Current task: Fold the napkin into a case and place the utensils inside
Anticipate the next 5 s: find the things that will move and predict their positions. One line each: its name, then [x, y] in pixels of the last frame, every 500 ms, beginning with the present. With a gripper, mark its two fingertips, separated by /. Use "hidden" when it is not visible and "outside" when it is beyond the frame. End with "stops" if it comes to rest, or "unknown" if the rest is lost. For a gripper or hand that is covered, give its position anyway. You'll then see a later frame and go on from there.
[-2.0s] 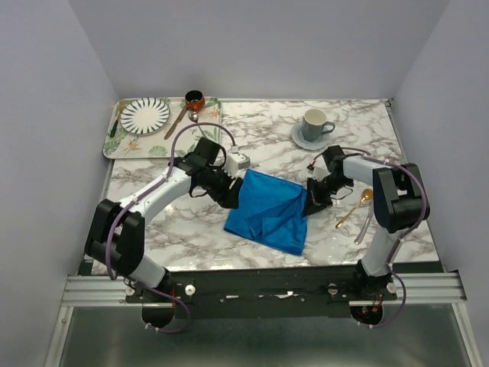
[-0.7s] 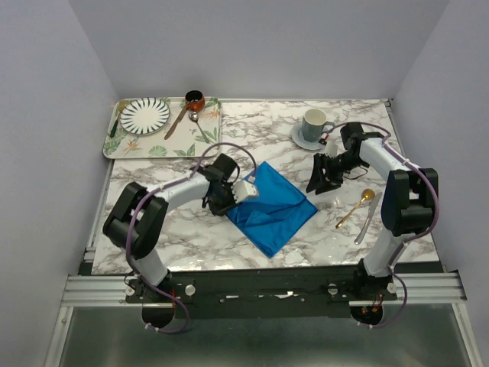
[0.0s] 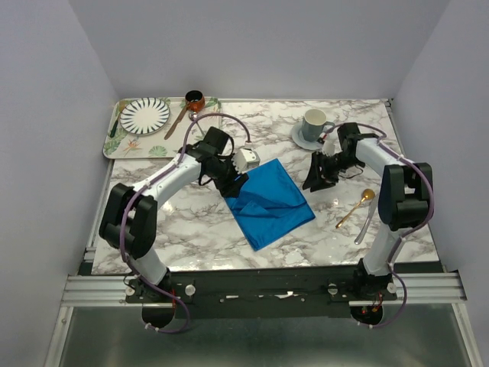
blue cloth napkin: [267, 204] [267, 204] [267, 204] [267, 204] [267, 204] [267, 206] [270, 214] stops
robot's left gripper: [233, 185]/[238, 197] [251, 196]/[257, 208] [254, 204]/[259, 216] [248, 212]/[249, 226] [241, 187]/[248, 198] [243, 197]/[250, 207] [248, 212]/[252, 221] [246, 221]/[248, 230] [245, 215]/[250, 222] [253, 225]/[256, 231] [240, 228]/[242, 237]
robot's right gripper: [303, 188]/[310, 190] [300, 192]/[306, 195] [301, 197]/[302, 197] [302, 198]/[302, 198] [302, 198]/[302, 198] [302, 199]/[302, 199] [302, 200]/[302, 200] [303, 200]/[303, 200] [303, 202]/[303, 202] stops

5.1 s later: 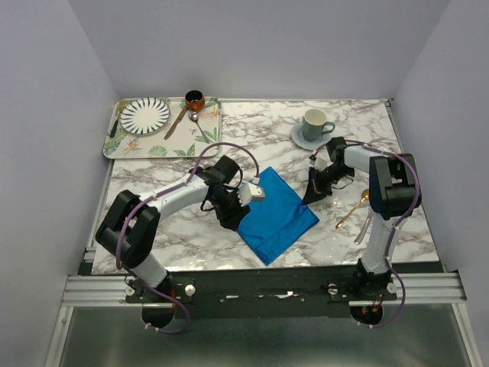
blue cloth napkin: [270, 216] [265, 207] stops
robot's left gripper: [235, 222]/[237, 230] [229, 193]/[233, 200] [236, 203]/[239, 213] [240, 209]/[243, 222] [239, 211]/[243, 224] [240, 216]/[242, 229] [242, 218]/[244, 231] [240, 218]/[241, 228] [240, 220]/[240, 225] [242, 218]/[242, 218] [245, 217]/[245, 217]

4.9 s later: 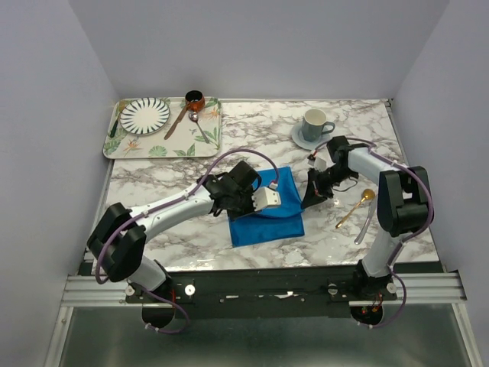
blue cloth napkin: [264, 206] [262, 211] [258, 203] [256, 198] [255, 196] [253, 203] [251, 205] [256, 198] [261, 193] [264, 191] [266, 189]
robot's left gripper: [244, 215]/[244, 215] [245, 223]/[245, 223] [238, 227]/[238, 227] [240, 207]/[240, 207] [238, 201]/[238, 201] [235, 201]/[235, 201] [228, 220]/[228, 220] [236, 221]/[236, 221] [260, 210]/[260, 210] [264, 213]/[264, 213] [265, 214]/[265, 214]
robot's right gripper: [302, 207]/[302, 207] [304, 214]/[304, 214] [296, 213]/[296, 213] [293, 188]/[293, 188] [294, 193]/[294, 193] [292, 196]/[292, 196] [285, 211]/[285, 211] [285, 204]/[285, 204] [304, 180]/[310, 183] [298, 198]/[300, 199] [289, 208]/[289, 208]

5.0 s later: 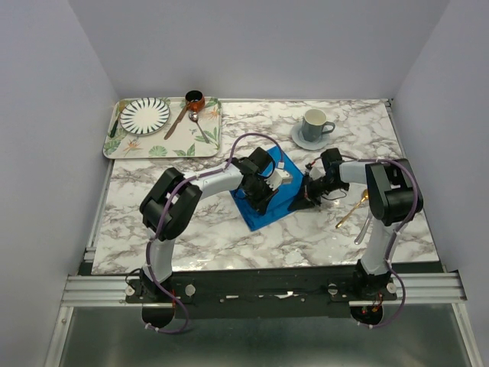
robot's left gripper: [265, 214]/[265, 214] [267, 212]/[267, 212] [266, 223]/[266, 223] [271, 227]/[271, 227] [276, 220]/[276, 220] [276, 219]/[276, 219] [279, 220]/[279, 220] [280, 221]/[280, 221] [280, 227]/[280, 227] [276, 224]/[282, 229] [265, 209]/[270, 217]
robot's right gripper: [289, 208]/[289, 208] [289, 207]/[289, 207] [290, 207]/[290, 207] [295, 206]/[295, 207] [298, 199]/[298, 199] [295, 202]/[295, 202] [295, 202]/[295, 202] [295, 202]/[295, 202] [295, 202]/[295, 202] [302, 198]/[304, 200] [304, 161]/[315, 162]

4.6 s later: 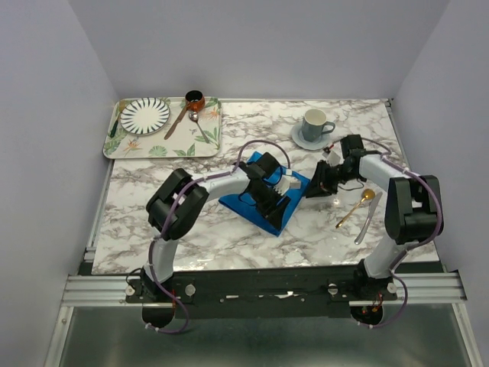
robot's left gripper: [275, 224]/[280, 230] [261, 209]/[266, 217] [247, 205]/[252, 211] [240, 199]/[245, 203] [242, 196]/[247, 199] [244, 187]/[251, 193] [250, 118]/[264, 136] [277, 145]/[289, 143] [282, 159]/[293, 152] [277, 166]/[288, 157] [275, 165]/[286, 156]
robot's right gripper: [304, 195]/[306, 196] [303, 161]/[314, 161] [304, 173]/[310, 174] [305, 179]/[310, 180] [309, 189]/[310, 189] [306, 185]/[316, 186] [299, 112]/[313, 107] [282, 164]/[290, 174] [280, 177]/[287, 191] [284, 181]/[289, 196] [289, 184]/[294, 199]

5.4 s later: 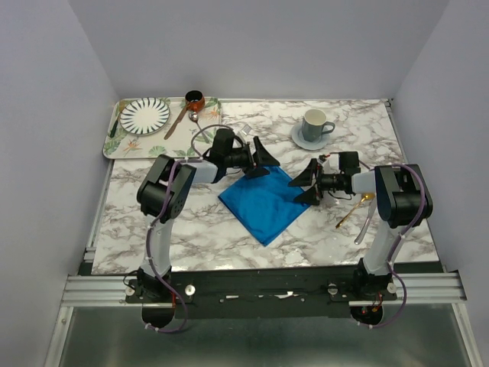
robot's left gripper: [268, 172]/[278, 163] [243, 185]/[253, 175] [238, 187]/[246, 178] [237, 188]/[245, 179] [237, 195]/[245, 185] [232, 188]/[244, 192] [246, 226]/[244, 234] [253, 247]/[251, 253] [257, 246]/[255, 252] [259, 244]/[256, 252] [259, 247]/[259, 248]
robot's right gripper: [289, 185]/[295, 200] [289, 185]/[295, 200] [290, 186]/[296, 201] [290, 187]/[296, 202] [290, 189]/[297, 203] [292, 194]/[300, 208] [298, 182]/[308, 188] [301, 184]/[313, 185] stops

